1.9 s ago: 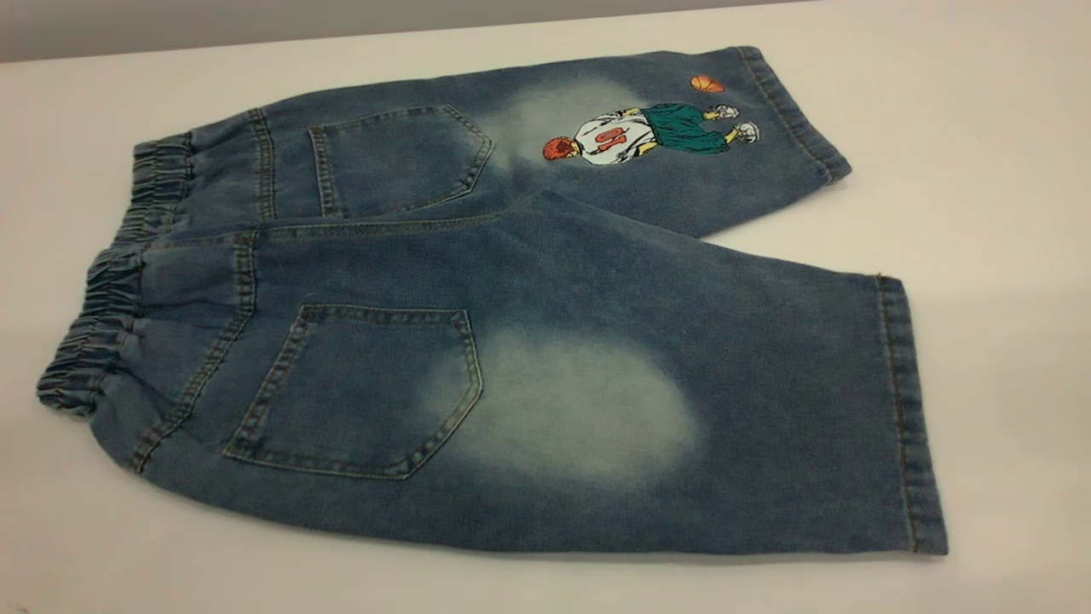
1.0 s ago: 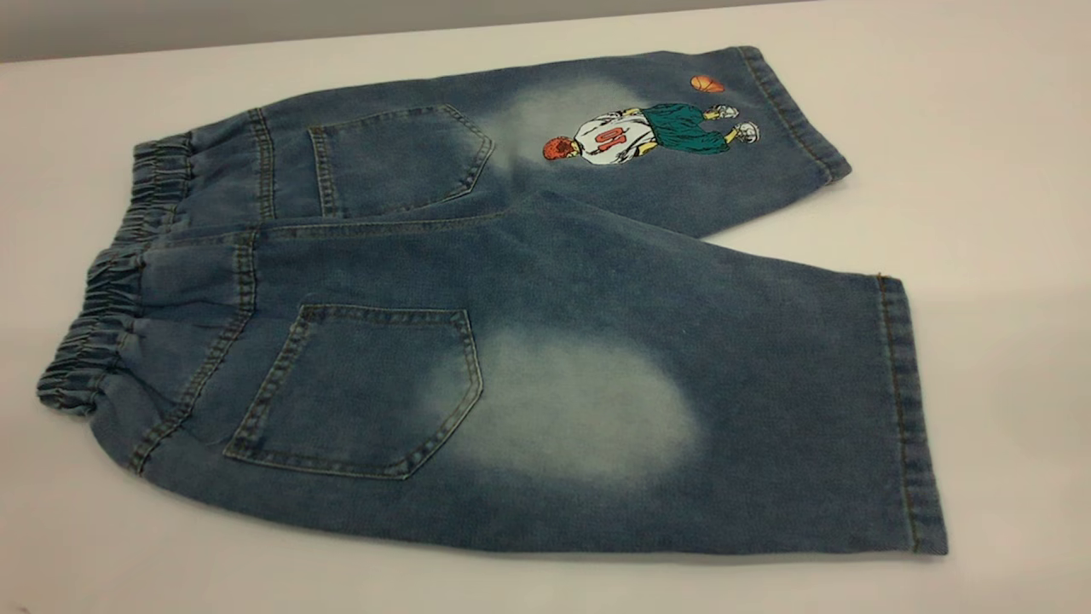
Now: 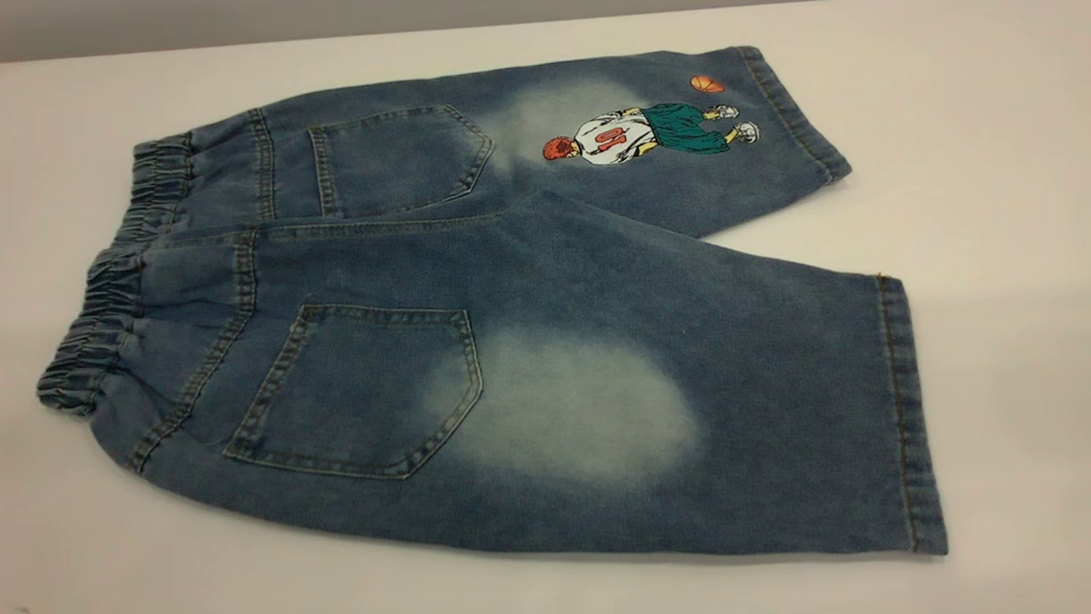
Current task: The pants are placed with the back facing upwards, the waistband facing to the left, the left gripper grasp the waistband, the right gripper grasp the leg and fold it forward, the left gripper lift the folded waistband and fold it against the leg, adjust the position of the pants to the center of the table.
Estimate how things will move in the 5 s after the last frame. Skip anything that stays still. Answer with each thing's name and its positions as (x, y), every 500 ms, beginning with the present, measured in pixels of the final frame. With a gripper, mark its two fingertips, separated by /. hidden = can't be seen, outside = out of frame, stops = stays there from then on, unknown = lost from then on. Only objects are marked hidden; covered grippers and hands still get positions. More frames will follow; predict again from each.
left gripper: outside outside outside outside outside (68, 348)/(0, 409) (82, 340)/(0, 403) (100, 346)/(13, 406) (116, 372)/(32, 426) (104, 361)/(46, 403) (93, 351)/(60, 380)

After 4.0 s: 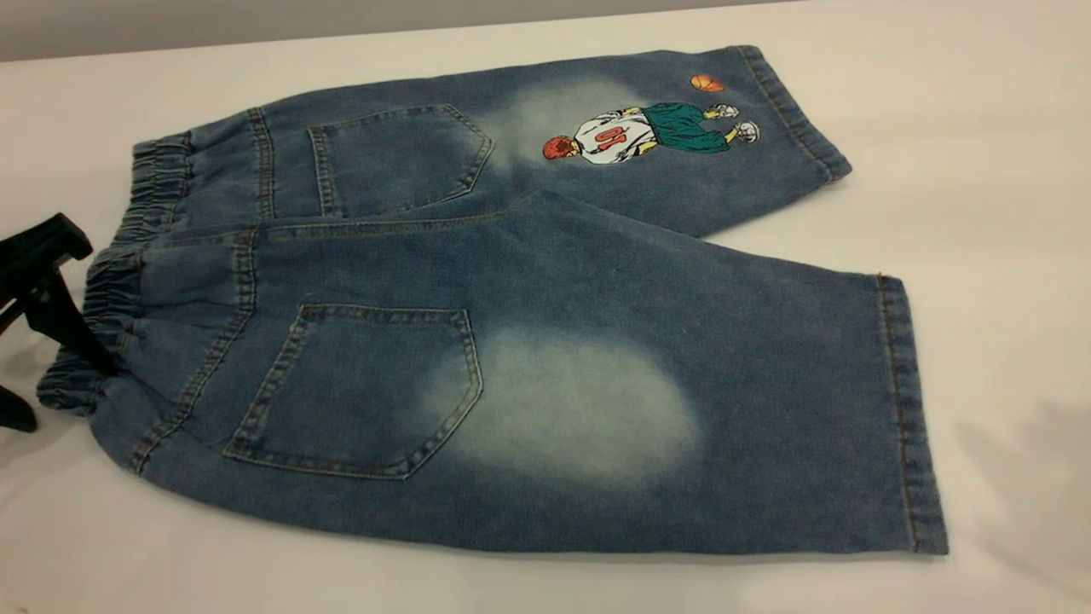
left gripper: (116, 372)/(32, 426) (104, 361)/(46, 403) (93, 351)/(60, 380) (83, 332)/(70, 351) (79, 280)/(65, 300) (78, 250)/(62, 270) stops
right gripper: outside outside outside outside outside (928, 442)/(1011, 504) (865, 557)/(943, 582) (851, 597)/(921, 612) (832, 565)/(897, 601) (810, 551)/(872, 588) (810, 540)/(862, 569)

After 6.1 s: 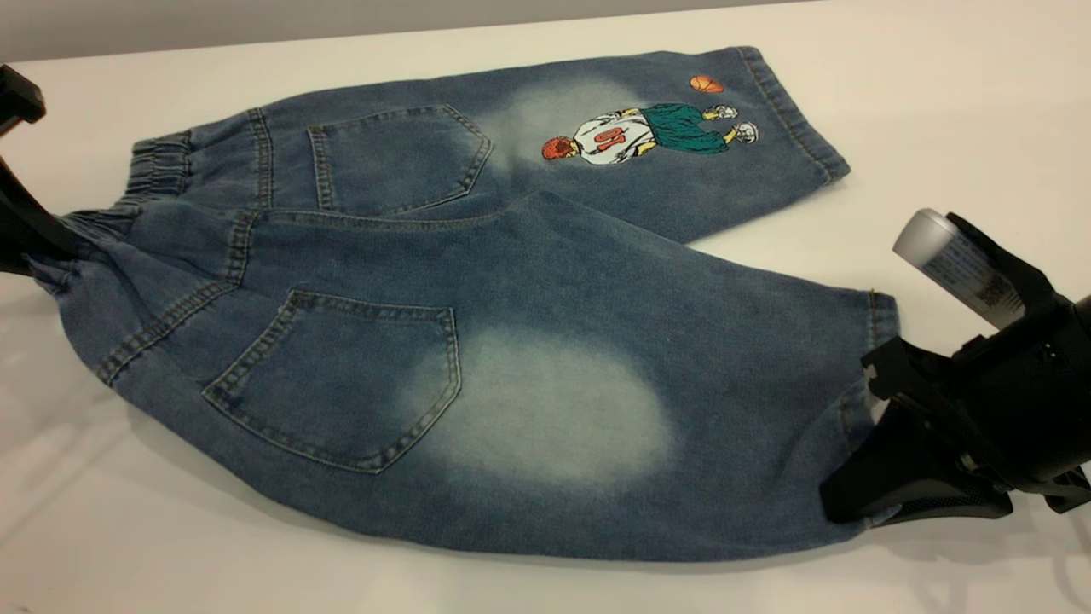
blue denim pants: (488, 305) (475, 297) (467, 311) (461, 307) (458, 238) (460, 187) (429, 162) (406, 151) (384, 152) (395, 174) (405, 195)
left gripper: (78, 252)/(63, 273) (88, 265)/(71, 286) (84, 290)/(68, 307) (72, 314)/(58, 326) outside outside outside outside outside outside (20, 223)/(10, 239)
right gripper: (827, 501)/(852, 517) (820, 380)/(847, 397) (846, 297)/(875, 319) (878, 196)/(909, 218) outside outside outside outside outside (685, 0)/(701, 10) (680, 23)/(695, 33)

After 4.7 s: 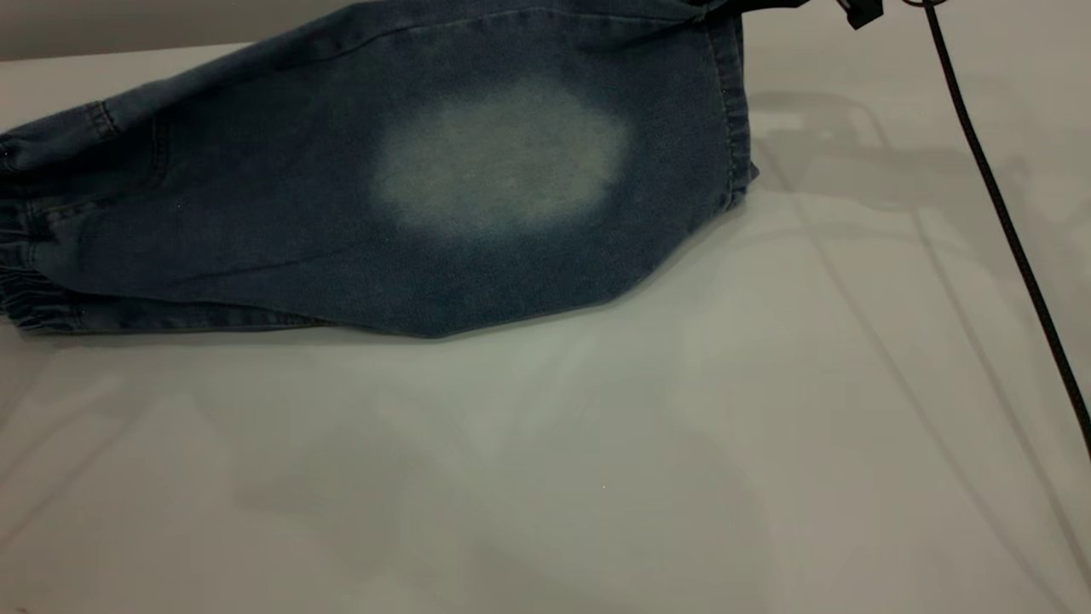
blue denim pants: (399, 182) (409, 202) (395, 178) (395, 180) (392, 205) stops
left gripper: outside (20, 223)/(10, 239) (24, 161)/(12, 177) (26, 155)/(11, 182) (36, 139)/(3, 204) (61, 133)/(9, 201) outside outside outside outside outside
right gripper: (685, 0)/(701, 10) (677, 36)/(692, 46) (667, 8)/(683, 19) (663, 0)/(687, 13) (636, 0)/(685, 29) (616, 5)/(671, 53) (609, 17)/(664, 72) (591, 28)/(648, 81) (573, 39)/(632, 89) stops

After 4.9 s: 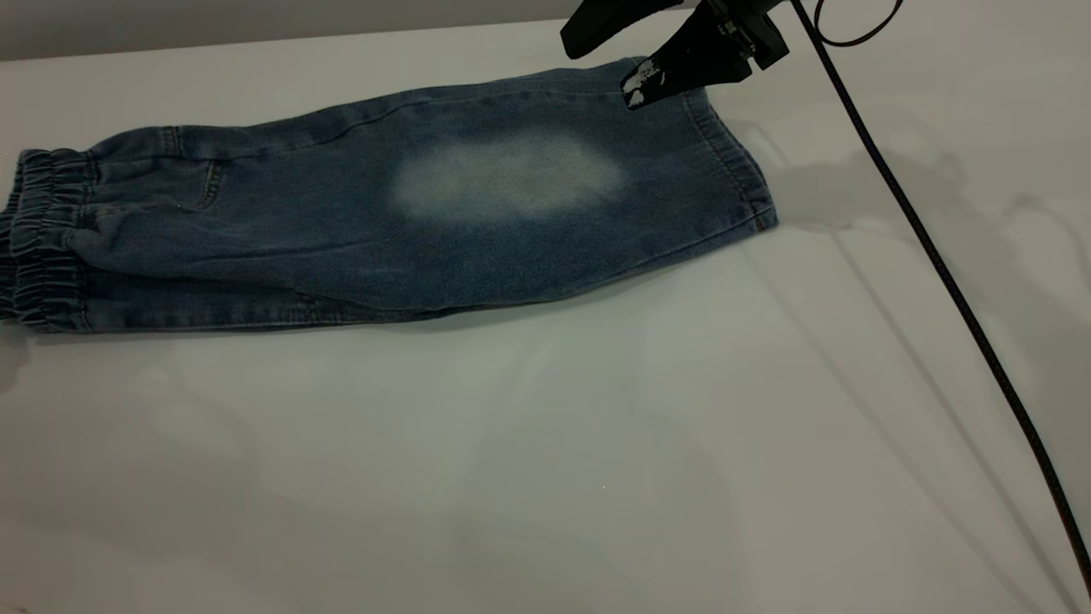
blue denim pants: (392, 205) (392, 205) (398, 203) (406, 201) (414, 198) (398, 193) (359, 192) (336, 198) stops
left gripper: outside (34, 258)/(14, 290) (45, 262)/(26, 291) (58, 267)/(42, 292) (72, 272)/(58, 293) outside outside outside outside outside outside
right gripper: (568, 44)/(627, 94) (568, 44)/(627, 94) (567, 45)/(627, 94) (567, 45)/(626, 95) (566, 46)/(626, 95) (488, 69)/(553, 113) (342, 124)/(419, 153) (215, 181)/(299, 210) (198, 214)/(285, 234) (272, 216)/(353, 227) (346, 218)/(421, 220)

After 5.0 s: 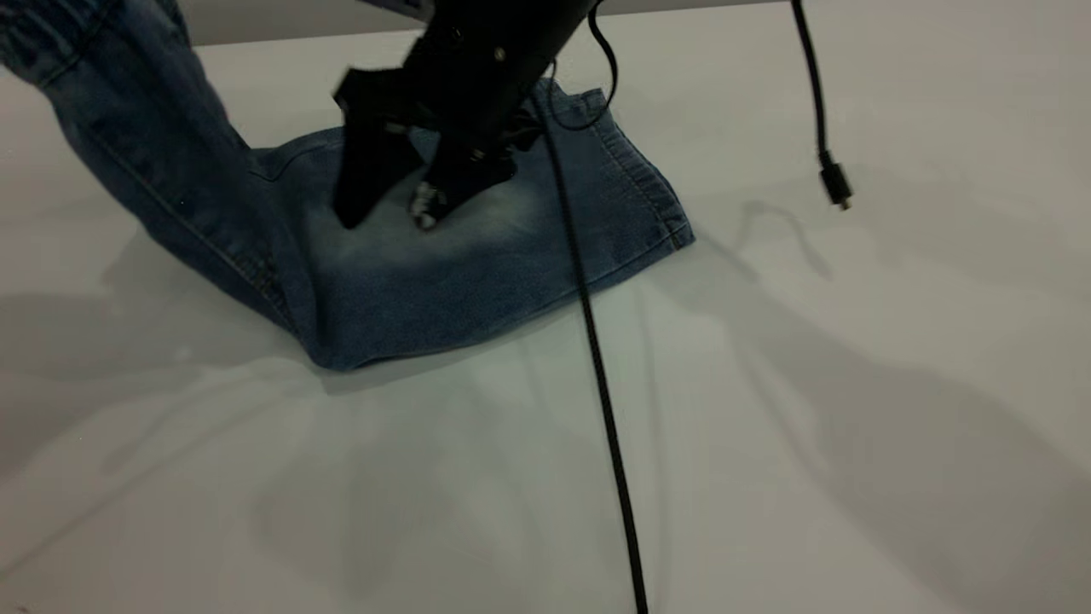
blue denim pants: (334, 201) (326, 213) (330, 211) (338, 206) (352, 201) (397, 213) (416, 221) (426, 226) (436, 232) stops
right gripper: (346, 218)/(421, 220) (321, 267)/(397, 260) (341, 239)/(417, 229) (374, 192)/(449, 180) (480, 47)/(552, 49) outside outside outside outside (384, 78)/(460, 61) (398, 150)/(469, 114)

